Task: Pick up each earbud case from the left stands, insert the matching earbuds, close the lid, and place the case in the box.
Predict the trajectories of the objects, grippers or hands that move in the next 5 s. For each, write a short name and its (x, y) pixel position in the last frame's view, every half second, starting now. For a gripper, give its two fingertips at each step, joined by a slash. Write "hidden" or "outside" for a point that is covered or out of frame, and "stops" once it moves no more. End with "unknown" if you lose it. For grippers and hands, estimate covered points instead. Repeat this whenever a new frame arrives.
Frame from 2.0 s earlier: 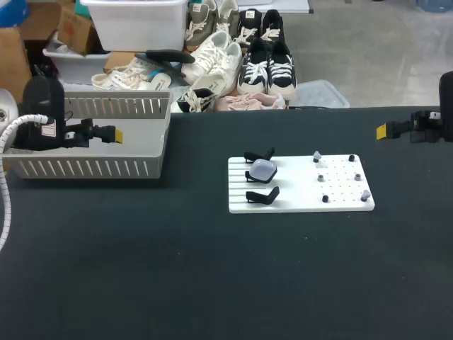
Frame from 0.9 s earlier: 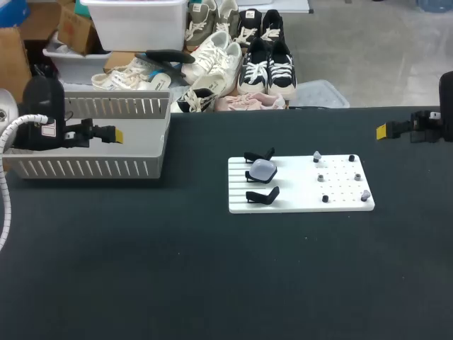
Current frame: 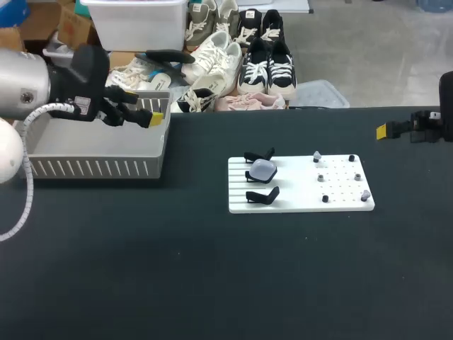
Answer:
robot's left gripper: (135, 100)/(158, 119) (178, 112)/(185, 140) (204, 134)/(204, 163) (221, 142)/(221, 170) (231, 149)/(232, 172) (239, 155)/(239, 176) (248, 160)/(248, 182) (254, 161)/(255, 181) (255, 161)/(257, 177) stops

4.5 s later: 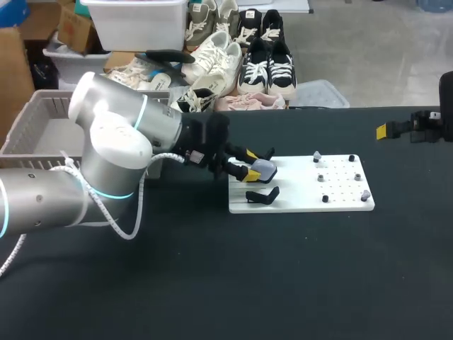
lavender earbud case: (263, 170) (263, 170) (263, 168) (259, 154) (257, 145) (256, 143) (259, 144) (263, 146) (268, 149) (272, 149) (273, 151)
robot's left gripper: (256, 162)/(257, 176) (257, 163)/(258, 176) (257, 166)/(258, 174) (254, 158)/(255, 165) (253, 138)/(253, 146) (253, 141)/(253, 151) (252, 142)/(253, 151) (252, 142)/(253, 152) (265, 147)/(265, 157) (268, 148)/(268, 157) (271, 149)/(271, 159)
robot's right gripper: (379, 134)/(410, 137) (379, 134)/(410, 137) (379, 134)/(410, 137) (379, 134)/(410, 137) (379, 134)/(410, 137) (379, 134)/(410, 137) (379, 134)/(410, 137) (379, 134)/(410, 137) (379, 134)/(410, 137) (358, 134)/(388, 129) (337, 149)/(364, 136)

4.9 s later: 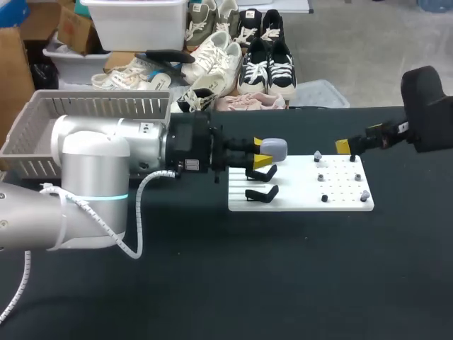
robot's right gripper: (340, 145)/(367, 132) (319, 157)/(346, 142) (309, 165)/(336, 150) (290, 170)/(318, 156) (281, 168)/(309, 154) (275, 163)/(304, 151) (278, 163)/(307, 150) (280, 162)/(310, 149) (280, 161)/(310, 148) (278, 152)/(308, 139) (291, 133)/(321, 115)

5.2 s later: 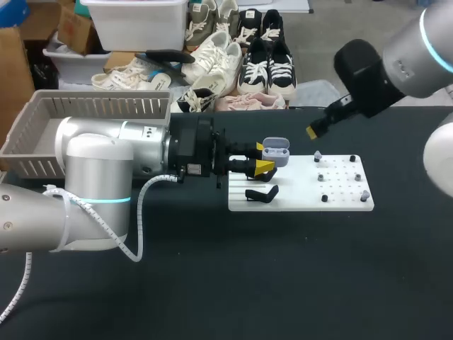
robot's right gripper: (311, 133)/(342, 115) (354, 156)/(390, 138) (357, 180)/(397, 162) (354, 195)/(395, 175) (355, 200)/(395, 180) (350, 196)/(390, 177) (349, 200)/(388, 181) (359, 199)/(384, 187) (363, 199)/(379, 191) (363, 199)/(376, 192) (365, 199)/(373, 195)

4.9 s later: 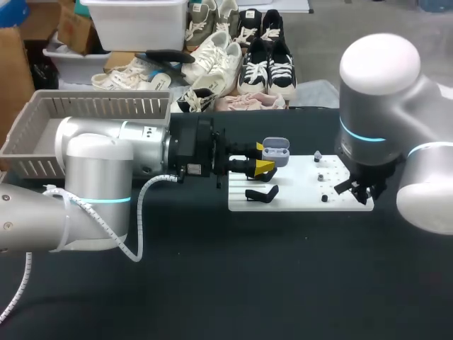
lavender earbud: (366, 195) (367, 195) (368, 193) (374, 188) (373, 187) (372, 185) (373, 182) (377, 173) (376, 176) (362, 154) (338, 143)
robot's right gripper: (365, 199)/(373, 195) (366, 200)/(372, 196) (368, 198)/(374, 195) (375, 195)/(381, 192) (377, 191)/(384, 188) (374, 187)/(382, 185) (371, 182)/(379, 181) (375, 174)/(383, 175) (373, 177)/(381, 178) (359, 155)/(367, 157) (335, 143)/(344, 144)

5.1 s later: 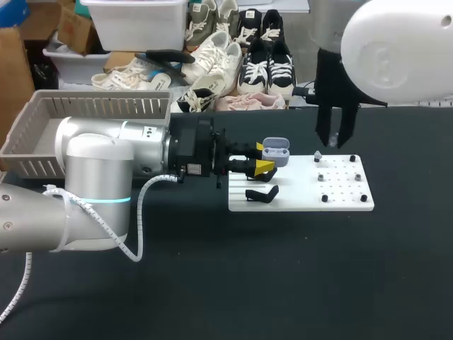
lavender earbud: (333, 141) (307, 136) (293, 135) (287, 135) (282, 140) (281, 145) (281, 146) (282, 147) stops
robot's right gripper: (330, 143)/(338, 144) (300, 138)/(309, 139) (291, 136)/(300, 136) (289, 135)/(297, 135) (280, 143)/(288, 143) (279, 147)/(287, 147) (279, 148)/(287, 148) (281, 150)/(288, 150) (281, 151)/(289, 151) (281, 152)/(288, 152) (278, 153)/(291, 154)

